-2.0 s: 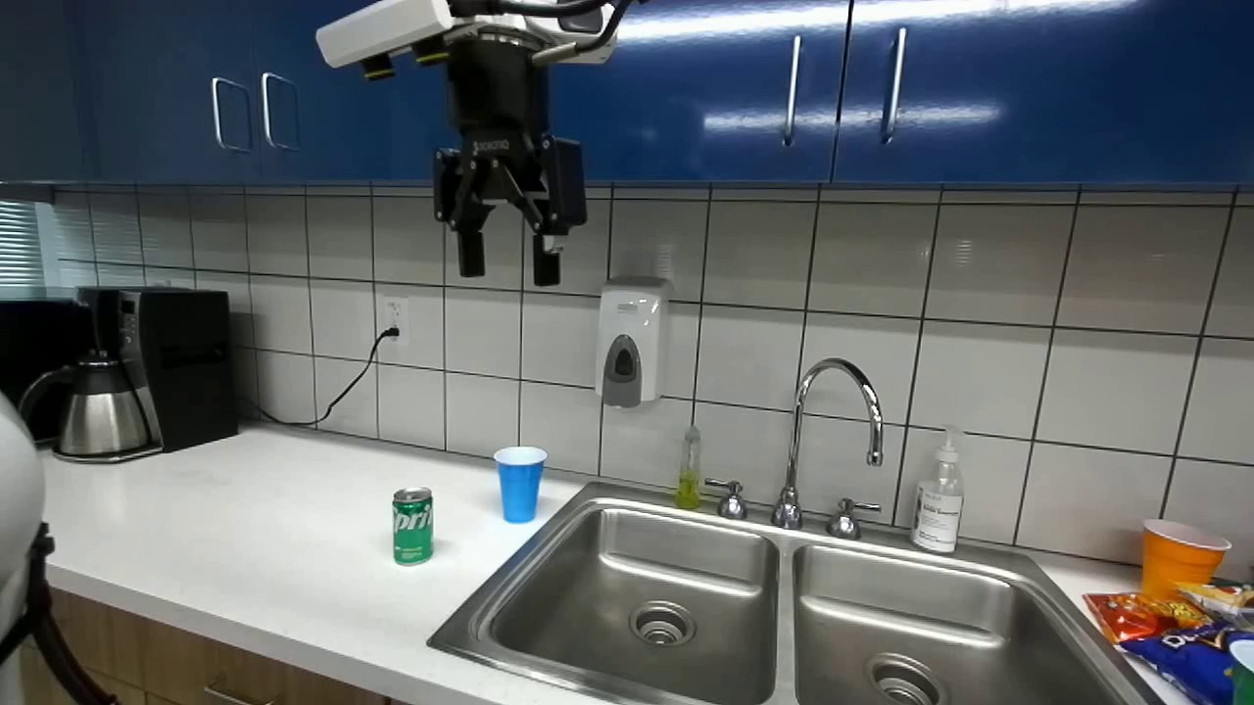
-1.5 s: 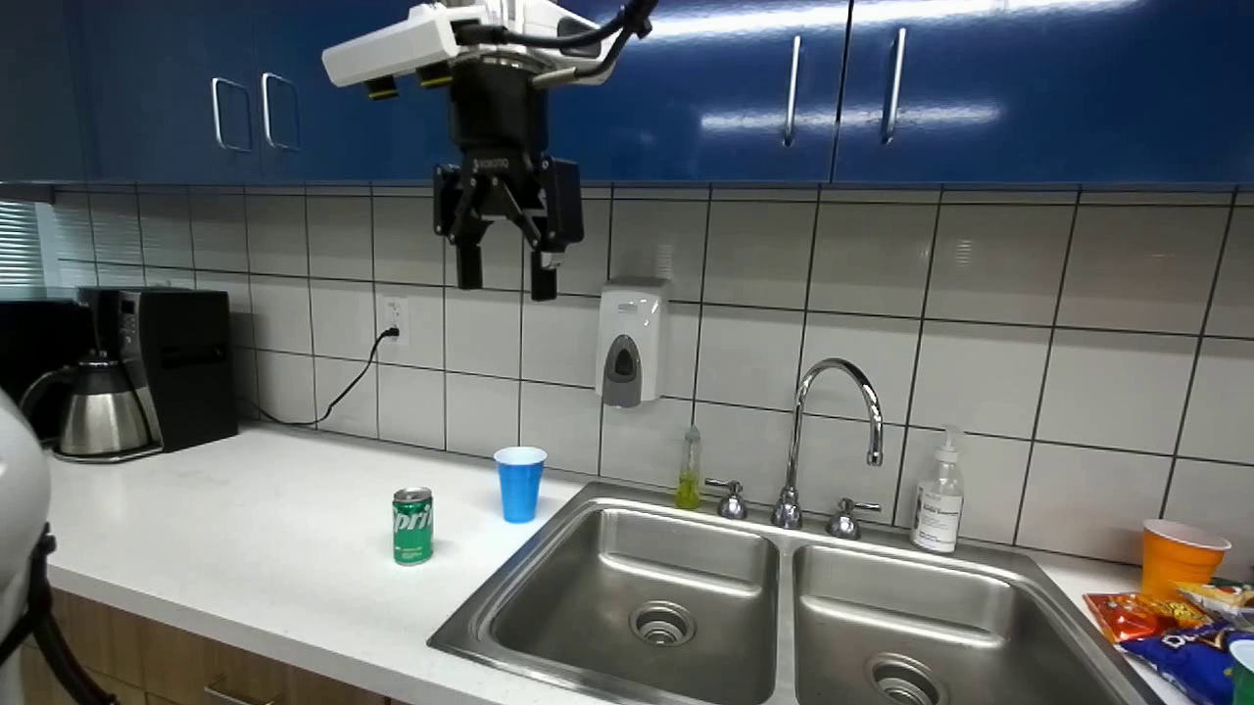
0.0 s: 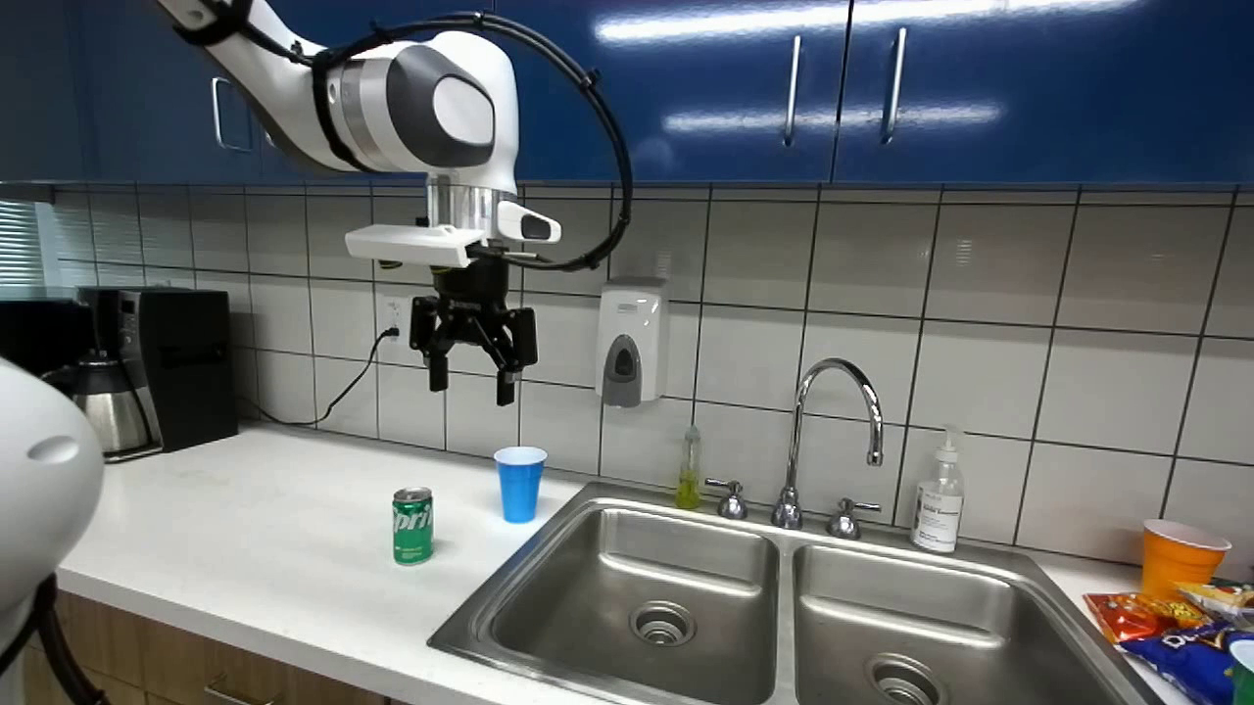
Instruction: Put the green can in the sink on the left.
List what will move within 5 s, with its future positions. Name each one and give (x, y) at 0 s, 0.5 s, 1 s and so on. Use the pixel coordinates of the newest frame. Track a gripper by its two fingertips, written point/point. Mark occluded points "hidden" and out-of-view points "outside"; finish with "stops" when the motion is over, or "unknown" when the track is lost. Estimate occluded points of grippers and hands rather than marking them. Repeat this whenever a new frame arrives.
gripper: (506, 403)/(441, 392) (486, 438)/(424, 427) (469, 461)/(407, 452) (454, 479)/(393, 472) (444, 494)/(384, 486) (440, 498)/(381, 490) (433, 501)/(375, 493) (431, 505)/(374, 498) (429, 510)/(373, 502) stops

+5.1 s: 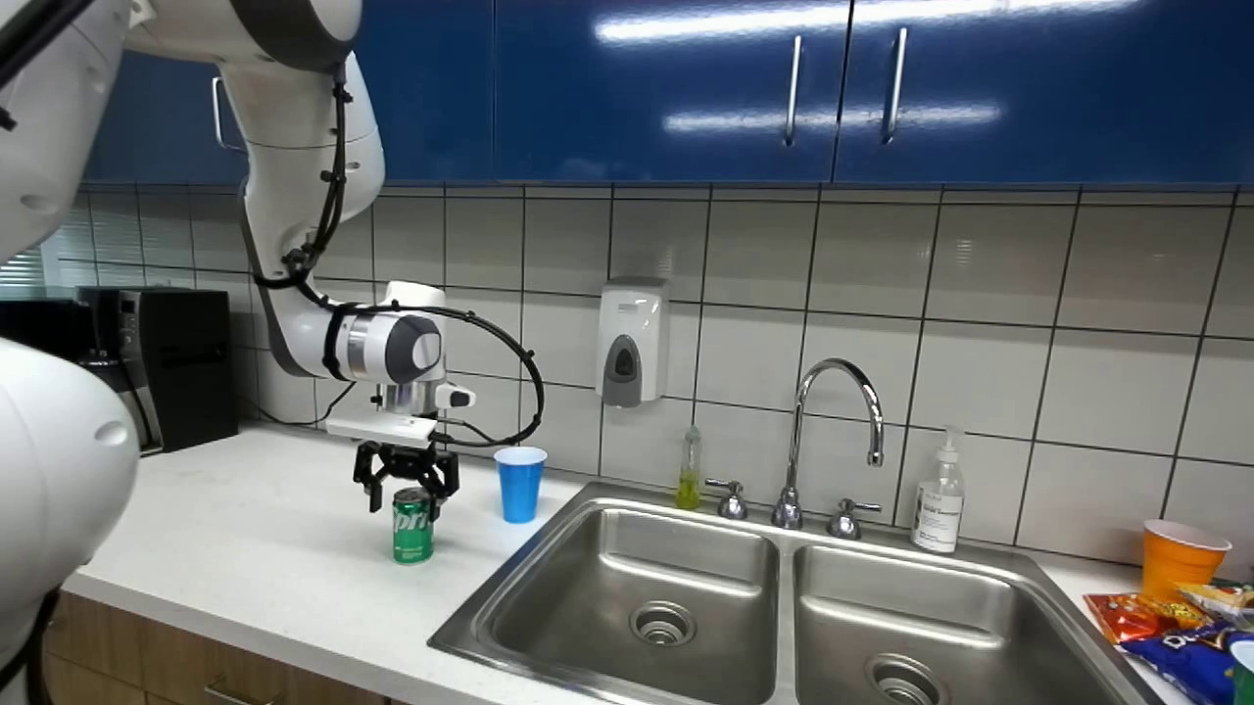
green soda can: (413, 527) (413, 527) (413, 527) (418, 526) (422, 525) (427, 522) (435, 506) (435, 486) (434, 472) (427, 469) (423, 468)
gripper: (433, 517)/(377, 511) (437, 517)/(382, 511) (437, 519)/(386, 513) (432, 521)/(395, 517) (434, 521)/(398, 517) (448, 520)/(412, 516) (456, 503)/(420, 499) (458, 483)/(421, 479) (456, 470)/(419, 467) (449, 468)/(411, 465) (448, 466)/(408, 463)

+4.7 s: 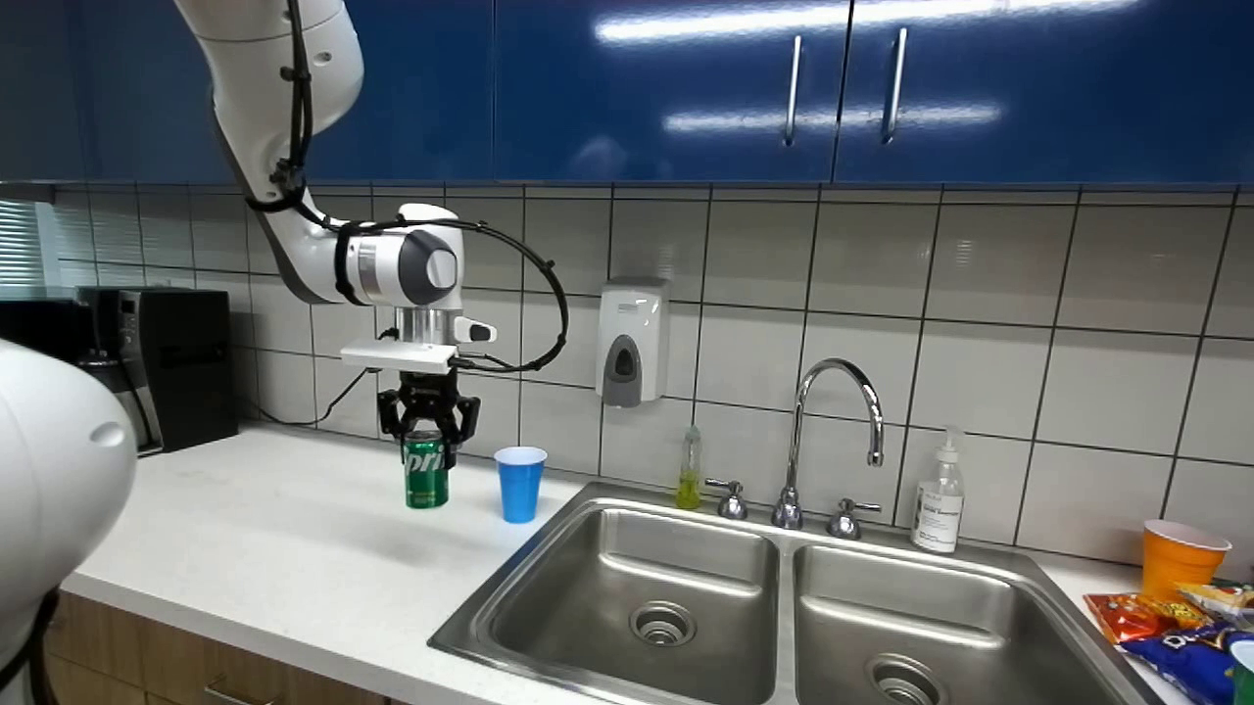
green soda can: (425, 468) (422, 468) (434, 477) (449, 488) (467, 500) (504, 520) (539, 535) (572, 545) (605, 560) (628, 571) (639, 585)
gripper: (449, 466)/(410, 463) (447, 466)/(407, 462) (448, 462)/(407, 458) (460, 475)/(418, 470) (494, 497)/(452, 490) (531, 513)/(489, 506) (565, 534)/(524, 525) (594, 542)/(556, 533) (630, 560)/(592, 550) (652, 570)/(616, 561) (661, 584)/(627, 574)

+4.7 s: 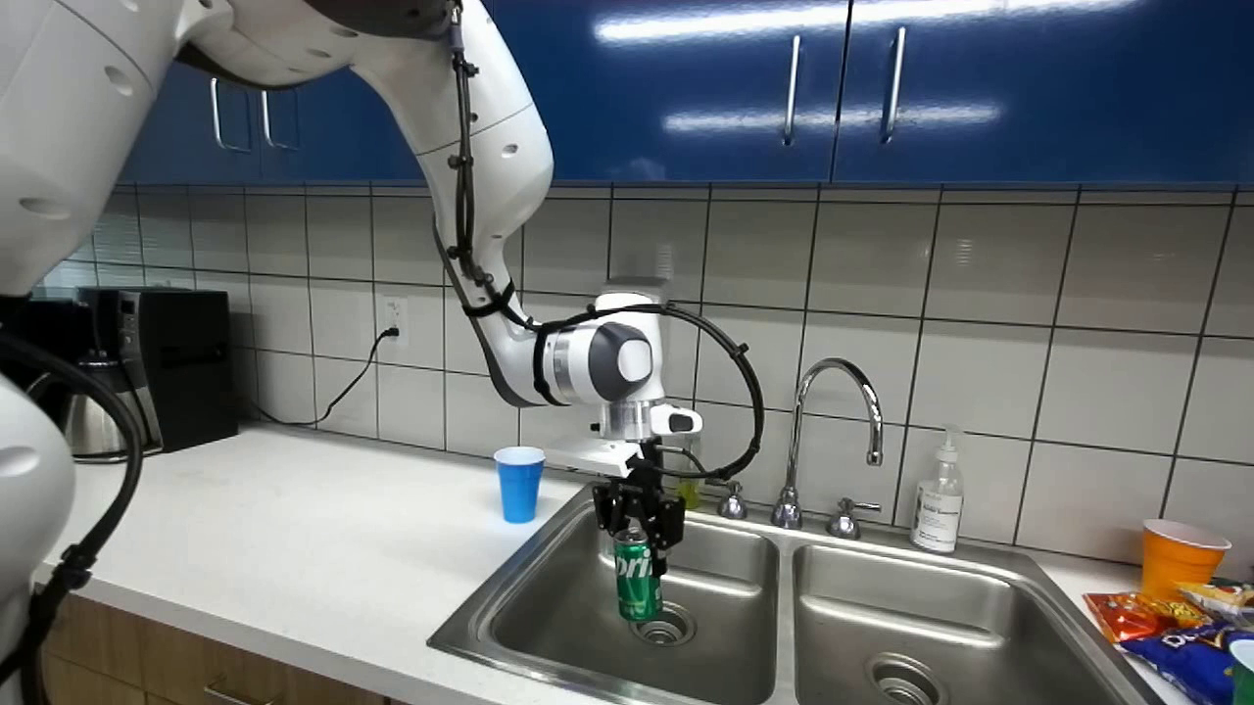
green soda can: (637, 576) (641, 593) (643, 613) (639, 629) (635, 644) stops
gripper: (659, 575)/(624, 565) (661, 594)/(628, 582) (662, 614)/(630, 600) (656, 634)/(626, 620) (652, 649)/(623, 633) (655, 650)/(627, 634) (653, 658)/(626, 640) (654, 659)/(627, 639) (658, 664)/(620, 635) (661, 654)/(623, 627) (659, 639)/(621, 612)

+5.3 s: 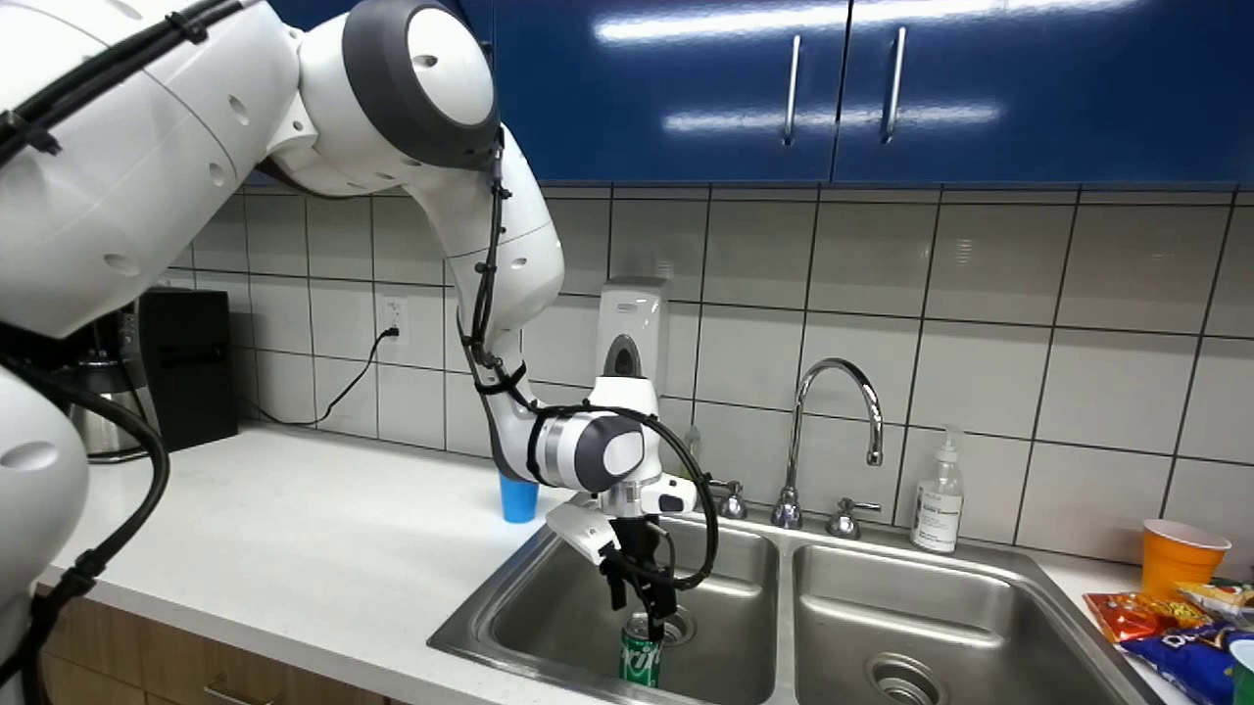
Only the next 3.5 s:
gripper: (657, 638)/(619, 611) (666, 623)/(626, 596) (663, 587)/(621, 565) (644, 550)/(600, 531) (594, 515)/(549, 499) (536, 483)/(489, 471) (493, 471)/(442, 459) (465, 468)/(411, 456)

